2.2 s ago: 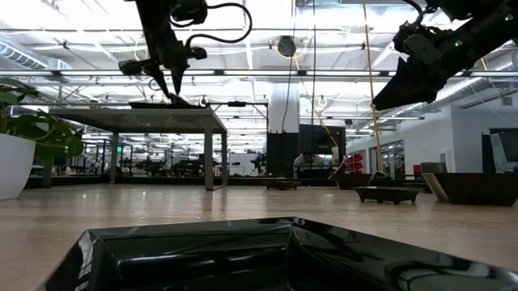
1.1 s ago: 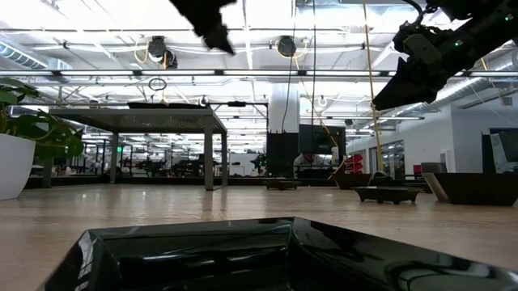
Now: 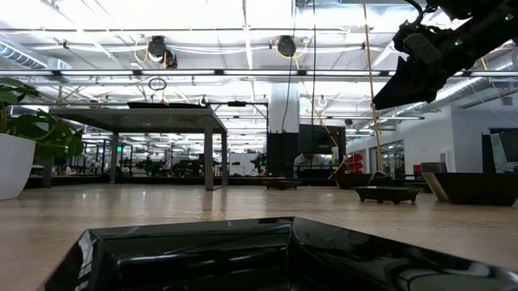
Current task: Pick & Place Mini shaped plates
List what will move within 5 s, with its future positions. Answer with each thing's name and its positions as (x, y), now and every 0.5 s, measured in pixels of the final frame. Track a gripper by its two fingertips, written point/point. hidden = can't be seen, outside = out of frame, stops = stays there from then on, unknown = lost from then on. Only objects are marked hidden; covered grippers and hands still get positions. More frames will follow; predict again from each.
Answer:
small dark footed plate: (387, 195) (387, 195) (387, 195) (387, 195) (387, 195) (387, 195) (387, 195) (387, 195) (387, 195) (385, 194) (377, 189)
robot's left gripper: outside outside outside (349, 104)/(353, 103) (354, 136)/(353, 141) (366, 127)/(365, 132) (383, 119)/(384, 123) (379, 162)/(379, 166) (379, 192)/(379, 198) (379, 186)/(378, 195) (369, 188)/(369, 188)
robot's right gripper: (373, 91)/(376, 96) (374, 60)/(372, 70) (397, 8)/(391, 21) (399, 5)/(392, 17) (398, 7)/(392, 19) (398, 7)/(392, 19) (398, 8)/(392, 19) (397, 14)/(390, 25) (394, 19)/(388, 30) stops

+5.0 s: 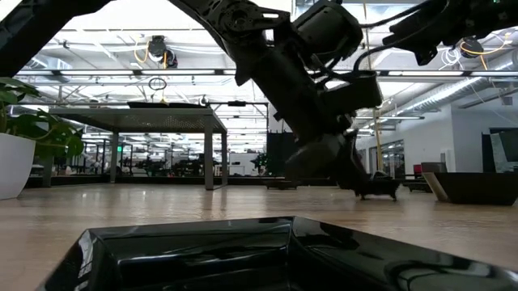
small dark footed plate: (377, 189) (340, 70) (240, 22) (171, 40) (138, 60) (114, 88) (107, 102) (106, 106) stops
robot's left gripper: (369, 188)/(369, 188) (349, 37)/(349, 37) (230, 15)/(230, 15) (173, 33)/(173, 33) (144, 56)/(144, 56) (115, 87)/(116, 88) (112, 105)/(113, 105) (110, 104)/(114, 108) (138, 78)/(150, 81) (192, 60)/(202, 53) (242, 55)/(253, 40)

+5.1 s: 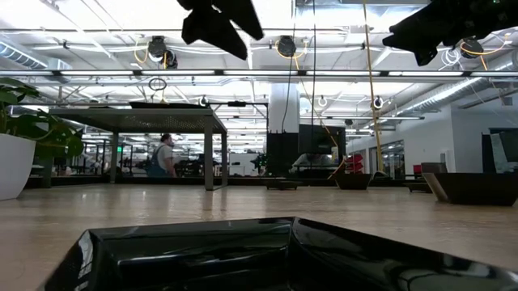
glossy black hexagonal plate: (275, 267) (275, 267) (275, 267) (275, 267) (268, 267) hidden hidden (185, 47) (164, 58) (128, 76) (112, 95)
robot's left gripper: (251, 57)/(263, 38) (271, 127)/(292, 92) (233, 154)/(240, 96) (225, 229)/(227, 211) (224, 272)/(224, 279) (353, 112)/(354, 110) (321, 2)/(321, 2) (226, 27)/(226, 27) (159, 58)/(159, 58) (123, 69)/(123, 69) (106, 88)/(106, 89)

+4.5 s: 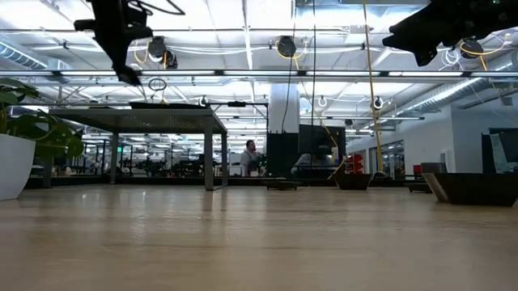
glossy black hexagonal plate: (128, 76) (112, 95) (112, 99) (110, 102) (104, 107) stops
robot's left gripper: (123, 69)/(123, 69) (106, 88)/(106, 89) (107, 91)/(107, 91) (107, 97)/(108, 97) (107, 95)/(115, 99) (183, 75)/(190, 73) (228, 22)/(232, 14) outside outside outside outside
robot's right gripper: (393, 21)/(387, 31) (393, 21)/(387, 31) (393, 21)/(387, 32) (393, 21)/(387, 32) (393, 21)/(387, 32) (393, 21)/(387, 32) (393, 21)/(387, 31) (393, 20)/(387, 30) outside/(384, 3) outside outside/(362, 12)

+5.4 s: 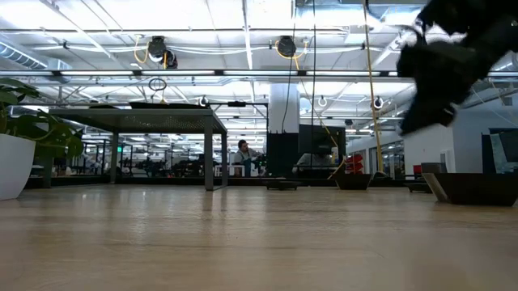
deep dark angular dish: (473, 188) (473, 188) (435, 178) (397, 168) (332, 165) (226, 170) (218, 184) (218, 184) (218, 184) (218, 184) (224, 164)
robot's left gripper: outside outside outside outside outside outside outside (224, 24)/(225, 12) (219, 110)/(210, 106) (213, 187)/(196, 198) (209, 179)/(208, 179)
robot's right gripper: (399, 116)/(400, 124) (451, 158)/(447, 162) (439, 172)/(431, 174) (420, 167)/(420, 167) (315, 150)/(315, 150) (235, 156)/(235, 156) (231, 158)/(234, 162) (276, 72)/(277, 83) (338, 11)/(334, 25) (358, 31)/(354, 45) (372, 43)/(368, 57)

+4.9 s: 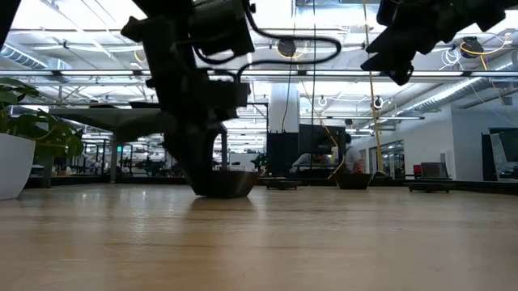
deep dark angular dish: (222, 184) (231, 85) (181, 62) (158, 90) (152, 101) (150, 105) stops
robot's left gripper: (208, 187)/(206, 188) (225, 87)/(225, 87) (192, 59)/(192, 59) (171, 84)/(171, 84) (149, 97)/(149, 97) (151, 94)/(150, 97) (168, 81)/(168, 86) (236, 30)/(240, 27) (270, 92)/(277, 90) (301, 115)/(309, 115) (294, 145)/(302, 146)
robot's right gripper: (369, 41)/(365, 56) (376, 61)/(373, 77) (372, 52)/(366, 69) (392, 19)/(381, 36) stops

